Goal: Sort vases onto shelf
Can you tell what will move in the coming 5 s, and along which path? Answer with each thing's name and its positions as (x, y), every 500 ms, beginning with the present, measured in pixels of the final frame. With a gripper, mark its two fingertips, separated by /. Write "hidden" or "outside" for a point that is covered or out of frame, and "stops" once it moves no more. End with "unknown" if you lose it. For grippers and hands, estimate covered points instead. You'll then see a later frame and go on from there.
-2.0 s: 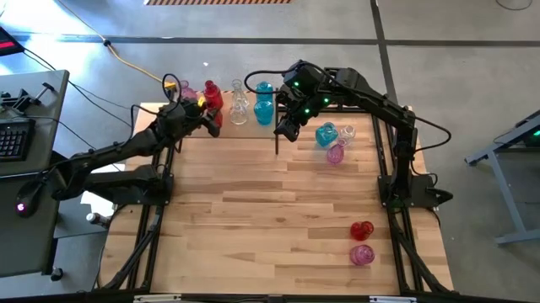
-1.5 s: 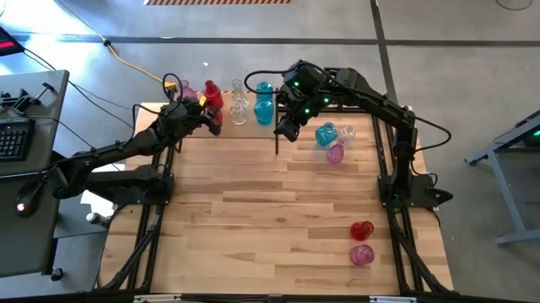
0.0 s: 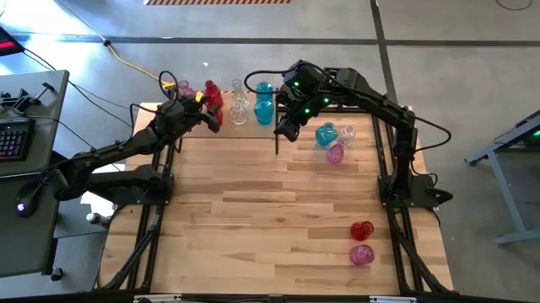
robot's left gripper: (212, 96)/(221, 102) (205, 89)/(215, 96) (212, 94)/(218, 104) (217, 102)/(220, 114) (216, 99)/(218, 113) (217, 93)/(219, 108) (224, 92)/(225, 107) (228, 96)/(229, 110) (228, 95)/(228, 109) (228, 95)/(229, 109) (240, 98)/(241, 112)
robot's right gripper: (275, 133)/(277, 128) (275, 133)/(277, 128) (275, 133)/(277, 128) (275, 133)/(277, 128) (270, 131)/(273, 126) (290, 150)/(293, 144) (292, 150)/(294, 144) (307, 117)/(311, 112) (343, 109)/(348, 104) (351, 125)/(356, 121) (345, 138)/(351, 135)

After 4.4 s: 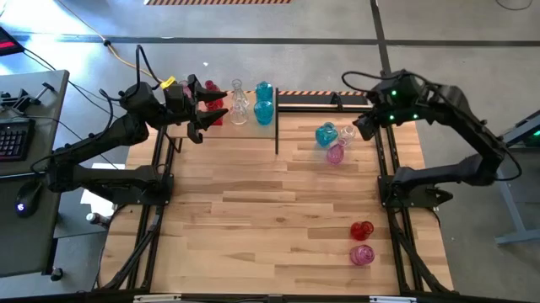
pink glass vase: (337, 152) (337, 152) (337, 152) (337, 152) (336, 152) (337, 151) (330, 146) (321, 149) (300, 166) (274, 184) (264, 191)
robot's left gripper: (227, 95)/(229, 109) (238, 98)/(240, 111) (241, 100)/(242, 113) (241, 100)/(242, 113) (241, 100)/(242, 113) (241, 100)/(242, 113) (242, 106)/(243, 119) (245, 126)/(245, 139) (248, 144)/(245, 158) (253, 166)/(249, 179) (258, 180)/(254, 193)
robot's right gripper: (352, 122)/(357, 118) (347, 136)/(353, 133) (345, 140)/(351, 138) (340, 142)/(347, 140) (341, 143)/(344, 142) (340, 145)/(341, 145) (335, 139)/(335, 139) (329, 140)/(329, 140) (313, 155)/(313, 155) (287, 175)/(287, 175) (273, 184)/(273, 184)

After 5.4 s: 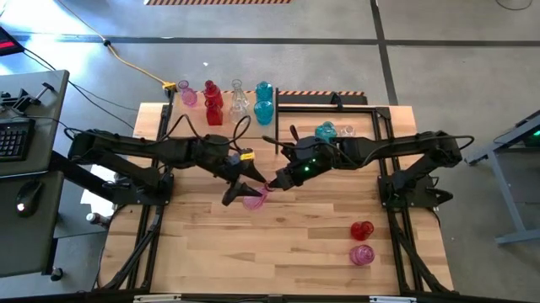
pink glass vase: (256, 197) (255, 197) (255, 196) (255, 197) (256, 197) (256, 194) (245, 178) (222, 153) (201, 135) (183, 123) (178, 121)
robot's left gripper: (266, 183)/(262, 195) (271, 184)/(268, 196) (271, 186)/(269, 194) (270, 187)/(269, 193) (270, 188)/(268, 194) (269, 184)/(267, 189) (255, 167)/(255, 173) (226, 137)/(228, 142) (197, 117)/(202, 121) (182, 110)/(187, 114) (174, 109)/(181, 111)
robot's right gripper: (269, 186)/(269, 186) (268, 184)/(268, 184) (269, 185)/(269, 185) (269, 185)/(269, 185) (269, 187)/(270, 186) (270, 177)/(272, 176) (277, 162)/(278, 161) (285, 146)/(286, 145) (291, 140)/(290, 139) (293, 130)/(293, 129) (293, 128)/(293, 126)

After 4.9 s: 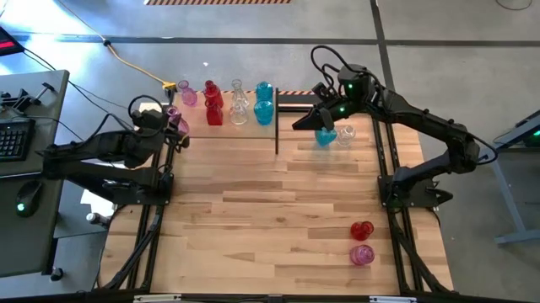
pink glass vase: (178, 122) (179, 118) (183, 115) (184, 112) (181, 111) (174, 108) (170, 99) (181, 106) (186, 110) stops
robot's left gripper: (174, 110)/(180, 113) (174, 104)/(181, 106) (178, 103)/(185, 104) (180, 101)/(186, 103) (184, 98)/(190, 100) (166, 94)/(172, 96) (162, 86)/(168, 87) (173, 92)/(178, 94) (179, 97)/(185, 99) stops

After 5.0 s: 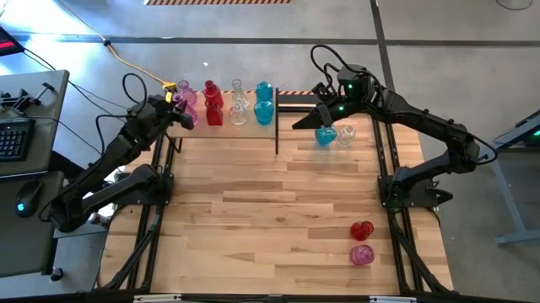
robot's left gripper: (180, 98)/(186, 100) (179, 95)/(188, 98) (177, 89)/(186, 92) (175, 81)/(184, 85) (181, 88)/(188, 98) (181, 94)/(186, 105) (188, 92)/(191, 103) (198, 87)/(202, 98) (202, 85)/(205, 95) stops
robot's right gripper: (293, 127)/(293, 127) (293, 127)/(293, 127) (293, 127)/(293, 127) (293, 127)/(293, 127) (293, 127)/(293, 127) (292, 125)/(292, 124) (289, 110)/(291, 110) (292, 96)/(295, 96) (293, 97)/(296, 97) (304, 88)/(307, 87) (326, 97)/(331, 97)

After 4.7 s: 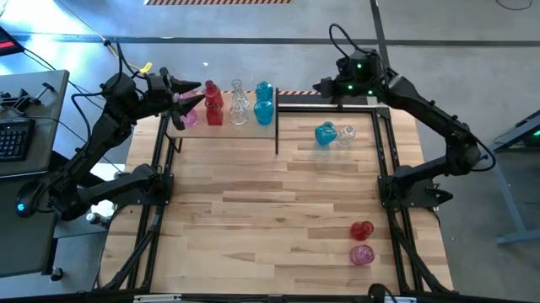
blue glass vase: (326, 135) (326, 135) (326, 135) (325, 136) (323, 137) (322, 139) (317, 132) (311, 114) (296, 96) (277, 98) (272, 109)
robot's left gripper: (202, 84)/(205, 95) (202, 84)/(205, 95) (202, 85)/(205, 95) (202, 85)/(205, 95) (202, 85)/(205, 95) (202, 85)/(205, 95) (202, 88)/(206, 97) (202, 87)/(206, 97) (203, 88)/(206, 97) (203, 89)/(206, 99) (208, 98)/(209, 109)
robot's right gripper: (312, 87)/(316, 86) (331, 103)/(336, 103) (329, 122)/(335, 121) (327, 127)/(333, 126) (328, 130)/(330, 129) (325, 134)/(325, 134) (319, 128)/(319, 128) (316, 110)/(316, 110) (305, 92)/(305, 92) (288, 93)/(288, 93) (274, 105)/(274, 105)

